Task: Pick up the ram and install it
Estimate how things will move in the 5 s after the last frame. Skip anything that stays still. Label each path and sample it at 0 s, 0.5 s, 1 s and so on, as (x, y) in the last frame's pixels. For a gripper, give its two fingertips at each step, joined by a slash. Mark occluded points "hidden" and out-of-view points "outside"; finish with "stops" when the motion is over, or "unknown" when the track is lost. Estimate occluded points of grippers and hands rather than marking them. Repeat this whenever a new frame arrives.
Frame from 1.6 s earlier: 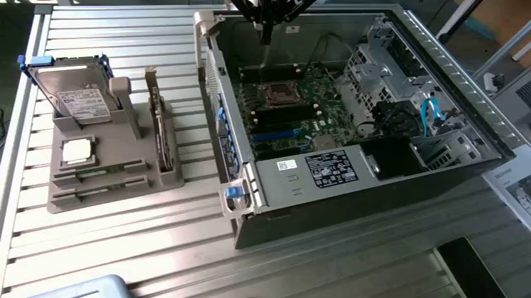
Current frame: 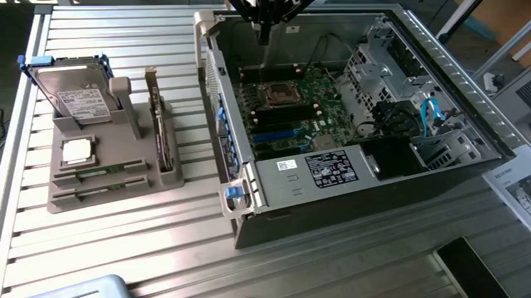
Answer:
gripper: (264, 41)/(264, 41) (260, 41)/(259, 41) (255, 42)/(255, 42) (251, 42)/(251, 42) (247, 42)/(246, 42) (241, 43)/(241, 43) (236, 43)/(236, 43) (228, 44)/(228, 44) (221, 44)/(220, 44) (215, 45)/(214, 45) (207, 45)/(206, 45)

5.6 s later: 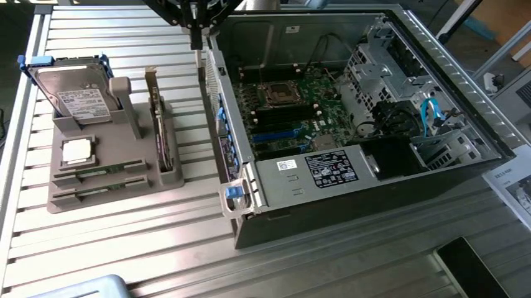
gripper: (199, 46)/(198, 46) (193, 46)/(192, 46) (186, 47)/(185, 47) (177, 47)/(176, 47) (166, 48)/(166, 48) (157, 49)/(157, 49) (151, 49)/(150, 49) (151, 49)/(150, 49) (151, 49)/(150, 49) (149, 50)/(149, 50) (144, 52)/(143, 52)

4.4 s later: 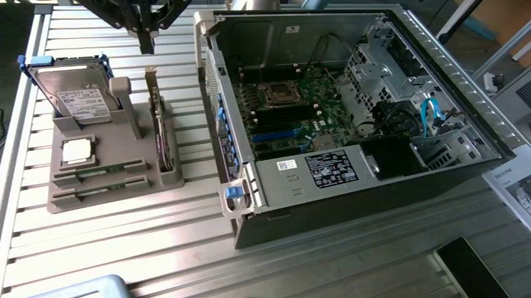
gripper: (150, 50)/(149, 50) (145, 52)/(145, 52) (138, 55)/(138, 55) (133, 58)/(132, 58) (128, 60)/(128, 60) (122, 63)/(121, 63) (116, 66)/(115, 66) (109, 68)/(108, 68) (100, 70)/(99, 70) (88, 72)/(88, 72) (84, 73)/(83, 73)

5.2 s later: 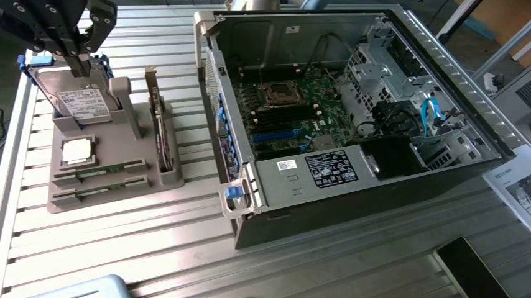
gripper: (84, 73)/(83, 73) (84, 73)/(83, 73) (83, 73)/(83, 73) (83, 76)/(83, 76) (83, 79)/(82, 79) (83, 81)/(82, 81) stops

